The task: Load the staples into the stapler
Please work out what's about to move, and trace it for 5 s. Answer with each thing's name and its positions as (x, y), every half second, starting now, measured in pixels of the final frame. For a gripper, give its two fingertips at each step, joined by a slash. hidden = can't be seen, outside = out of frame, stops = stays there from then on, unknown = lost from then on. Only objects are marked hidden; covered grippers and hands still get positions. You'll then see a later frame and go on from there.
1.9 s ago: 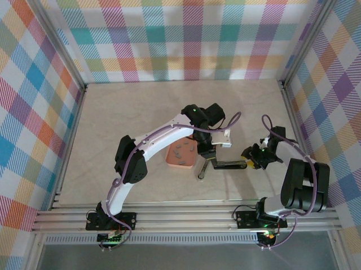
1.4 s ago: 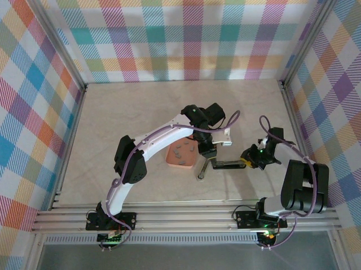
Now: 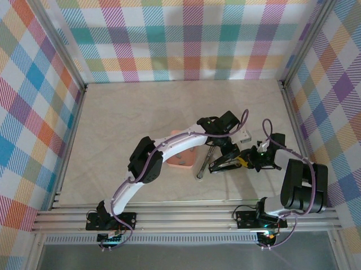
robot's left gripper: (236, 151)/(238, 155) (239, 148)/(243, 155) (228, 153)/(233, 161) (223, 160)/(226, 165) (221, 160)/(222, 163) (220, 158)/(223, 166) (211, 146)/(219, 151) (206, 150)/(218, 153) (206, 150)/(218, 153) (206, 150)/(217, 153) (197, 145)/(210, 148)
robot's right gripper: (237, 157)/(239, 160) (236, 158)/(238, 161) (236, 159)/(238, 162) (237, 159)/(239, 162) (240, 154)/(246, 163) (241, 151)/(247, 160) (234, 154)/(240, 161) (232, 157)/(237, 163) (232, 158)/(237, 164) (232, 158)/(238, 165) (231, 157)/(240, 166)

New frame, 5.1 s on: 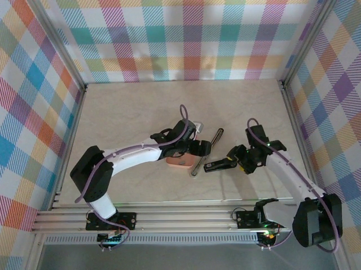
black stapler: (221, 165) (221, 165) (221, 165) (221, 165) (221, 165) (228, 164) (238, 148) stops
robot's left gripper: (196, 145)/(209, 148) (183, 146)/(197, 149) (175, 149)/(190, 152) (171, 149)/(186, 152) (169, 148)/(184, 150) (169, 149)/(184, 152) (174, 146)/(189, 149) (177, 144)/(192, 146) (178, 144)/(193, 145) (181, 139)/(196, 140) (177, 137)/(192, 138)
robot's right gripper: (230, 158)/(239, 167) (227, 156)/(233, 166) (224, 155)/(230, 166) (221, 156)/(226, 165) (221, 160)/(223, 164) (227, 159)/(231, 163) (236, 147)/(240, 148) (238, 145)/(242, 145) (237, 145)/(242, 145) (234, 132)/(245, 133) (225, 138)/(235, 139)

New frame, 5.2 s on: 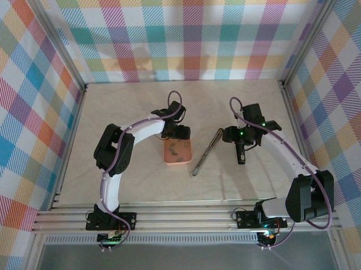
beige and black stapler: (207, 153) (207, 153) (207, 153) (207, 153) (207, 153) (207, 153) (208, 153) (208, 153) (206, 156) (204, 159) (202, 163)
pink tray of staples: (177, 147) (161, 143) (153, 137) stops
robot's left gripper: (171, 135)/(186, 136) (153, 134)/(168, 135) (147, 124)/(161, 123) (151, 128)/(165, 127) (158, 142)/(172, 142) (158, 144)/(171, 144) (158, 144)/(171, 144) (158, 142)/(171, 142) (159, 147)/(171, 149) (168, 150)/(174, 157) (174, 159)/(178, 168)
robot's right gripper: (225, 137)/(235, 138) (221, 138)/(231, 140) (214, 140)/(225, 143) (211, 140)/(223, 145) (210, 140)/(221, 145) (207, 142)/(215, 145) (209, 143)/(214, 144) (203, 138)/(207, 138) (194, 145)/(196, 142) (188, 159)/(188, 155) (187, 167)/(186, 164)

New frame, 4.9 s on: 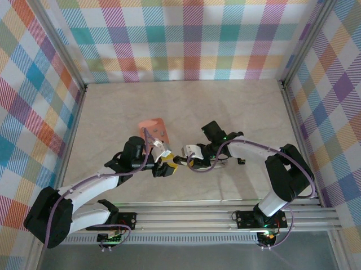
beige and black stapler: (202, 163) (200, 165) (200, 165) (197, 165) (190, 168) (184, 167) (179, 166) stops
robot's left gripper: (174, 157)/(178, 167) (176, 161)/(178, 169) (178, 164)/(179, 168) (177, 161)/(178, 166) (172, 164)/(173, 168) (165, 160)/(165, 165) (164, 158)/(164, 162) (165, 158)/(166, 162) stops
robot's right gripper: (187, 166)/(186, 162) (187, 170)/(186, 166) (187, 171)/(186, 167) (186, 169)/(185, 164) (186, 169)/(186, 163) (192, 158)/(196, 154) (196, 161)/(201, 163) (196, 161)/(200, 164) (196, 168)/(199, 170) stops

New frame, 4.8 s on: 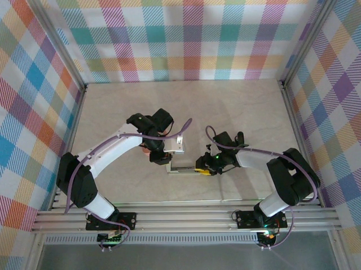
beige and black stapler: (179, 166) (179, 167) (181, 167) (182, 167) (183, 168) (185, 171) (186, 172) stops
robot's left gripper: (167, 157)/(167, 162) (167, 158)/(167, 162) (167, 158)/(167, 162) (172, 157)/(172, 162) (188, 159)/(188, 163) (192, 161)/(192, 165) (196, 165)/(196, 169) (197, 165)/(198, 171) (194, 163)/(197, 171) (178, 164)/(185, 169) (178, 165)/(185, 169)
robot's right gripper: (195, 169)/(200, 171) (195, 169)/(200, 171) (197, 169)/(199, 171) (196, 169)/(199, 171) (195, 169)/(197, 171) (197, 169)/(199, 171) (205, 169)/(209, 172) (208, 169)/(213, 174) (205, 166)/(212, 171) (196, 166)/(204, 171) (198, 169)/(204, 173)

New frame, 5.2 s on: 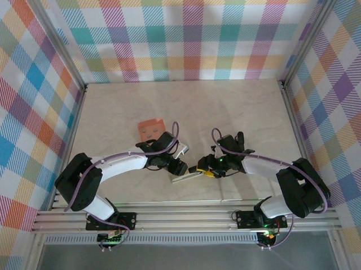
beige and black stapler: (188, 174) (188, 173) (188, 177) (188, 177) (188, 177) (190, 177) (193, 158) (193, 150) (193, 146) stops
robot's left gripper: (178, 166)/(185, 170) (181, 168)/(188, 172) (184, 176)/(191, 179) (169, 168)/(179, 170) (152, 166)/(168, 166) (152, 168)/(170, 169) (149, 164)/(167, 164) (147, 165)/(165, 165) stops
robot's right gripper: (197, 169)/(204, 173) (201, 162)/(209, 167) (201, 167)/(210, 173) (194, 170)/(205, 177) (184, 171)/(195, 177) (187, 174)/(192, 176) (192, 157)/(196, 157) (191, 145)/(195, 145) (190, 143)/(202, 143) (233, 144)/(245, 145) (236, 147)/(247, 147)

